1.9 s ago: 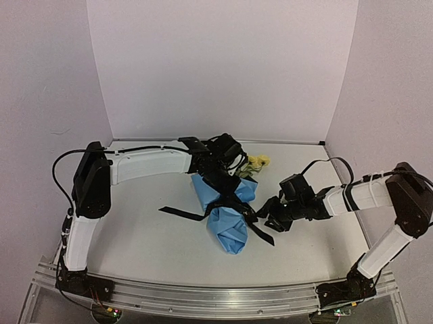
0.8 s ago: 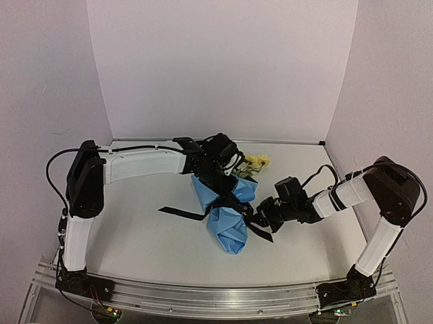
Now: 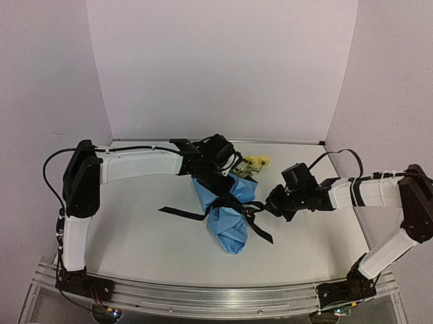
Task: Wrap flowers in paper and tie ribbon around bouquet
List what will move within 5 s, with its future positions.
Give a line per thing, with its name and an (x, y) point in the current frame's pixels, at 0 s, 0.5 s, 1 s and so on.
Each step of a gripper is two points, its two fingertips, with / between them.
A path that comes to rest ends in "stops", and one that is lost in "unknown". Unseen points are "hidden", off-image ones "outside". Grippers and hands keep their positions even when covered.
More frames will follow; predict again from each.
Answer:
left gripper: (241, 211)/(244, 208) (239, 209)/(242, 206) (235, 207)/(237, 204) (230, 203)/(232, 200) (227, 204)/(229, 201) (227, 205)/(229, 202) (227, 205)/(229, 202) (227, 205)/(229, 202) (227, 205)/(229, 202) (226, 204)/(228, 202) (215, 198)/(217, 195)
right gripper: (264, 206)/(265, 209) (260, 193)/(262, 196) (249, 185)/(251, 188) (240, 178)/(242, 181) (233, 182)/(235, 185) (238, 189)/(241, 191) (255, 200)/(259, 203) (258, 214)/(263, 217) (246, 215)/(252, 222) (249, 214)/(252, 217) (260, 208)/(262, 211)

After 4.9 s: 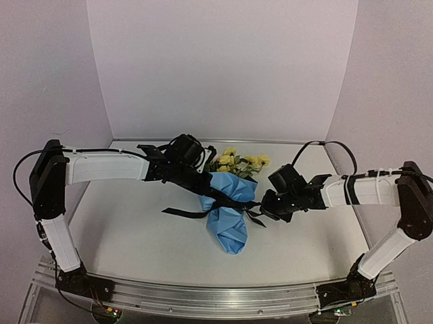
black ribbon: (222, 206) (220, 204) (219, 202) (219, 202) (218, 202) (217, 202) (219, 202) (221, 202) (220, 204) (212, 206) (215, 208)
left gripper: (217, 198)/(219, 196) (203, 194)/(204, 191) (194, 192)/(196, 189) (192, 192)/(193, 189) (191, 193)/(192, 189) (190, 193)/(191, 190) (191, 193)/(192, 190) (191, 194)/(192, 191) stops
right gripper: (260, 210)/(262, 213) (259, 196)/(261, 199) (261, 193)/(263, 196) (260, 194)/(262, 197) (255, 195)/(257, 198) (251, 195)/(253, 198) (268, 199)/(270, 203) (271, 201)/(273, 205) (253, 212)/(255, 216) (226, 222)/(230, 225) (242, 209)/(245, 213)

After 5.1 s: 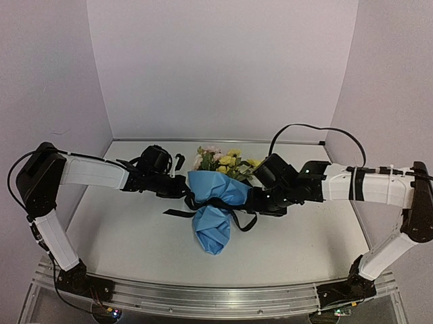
right gripper: (245, 207)/(248, 211) (243, 210)/(247, 213) (242, 212)/(246, 215) (241, 213)/(245, 217) (240, 213)/(243, 220) (238, 213)/(242, 222) (237, 214)/(241, 225) (236, 214)/(240, 227) (228, 212)/(232, 223) (219, 209)/(221, 217) (211, 206)/(213, 212)

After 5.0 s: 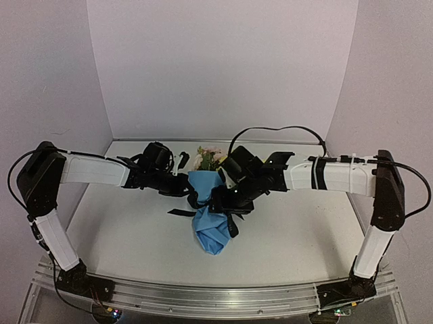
right gripper: (210, 206)/(212, 211) (231, 211)/(234, 217) (238, 213)/(241, 220) (238, 215)/(242, 221) (238, 216)/(243, 221) (240, 213)/(244, 221) (242, 210)/(246, 221) (238, 210)/(241, 225) (235, 210)/(238, 220) (236, 212)/(238, 215) (243, 214)/(245, 216)

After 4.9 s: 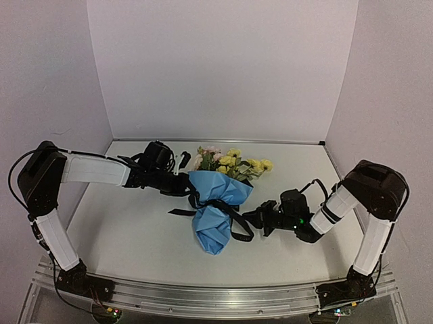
left gripper: (193, 192)/(194, 189) (193, 192)/(194, 189) (193, 193)/(196, 188) (189, 199)/(196, 194) (191, 204)/(199, 198) (193, 214)/(200, 207) (193, 208)/(200, 203) (189, 203)/(194, 196) (189, 196)/(194, 186) (191, 198)/(197, 190) (194, 199)/(200, 192)
right gripper: (242, 215)/(244, 217) (251, 212)/(252, 215) (256, 215)/(257, 217) (260, 213)/(262, 215) (265, 211)/(266, 214) (267, 212)/(268, 215) (269, 213)/(271, 216) (269, 209)/(271, 211) (270, 207)/(272, 210) (271, 210)/(273, 213) (272, 211)/(274, 214)

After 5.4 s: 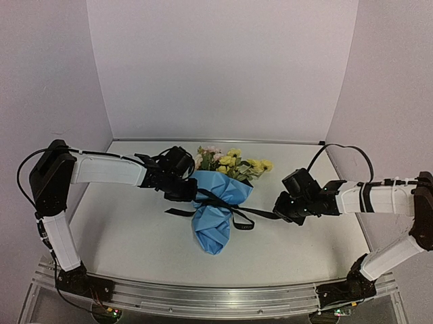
right gripper: (273, 212)/(275, 215) (274, 211)/(276, 215) (275, 212)/(278, 216) (278, 212)/(281, 216) (280, 214)/(282, 217) (281, 216)/(284, 219) (281, 215)/(284, 218) (283, 212)/(285, 215) (285, 214)/(291, 218) (267, 213)/(273, 218) (251, 212)/(256, 217)

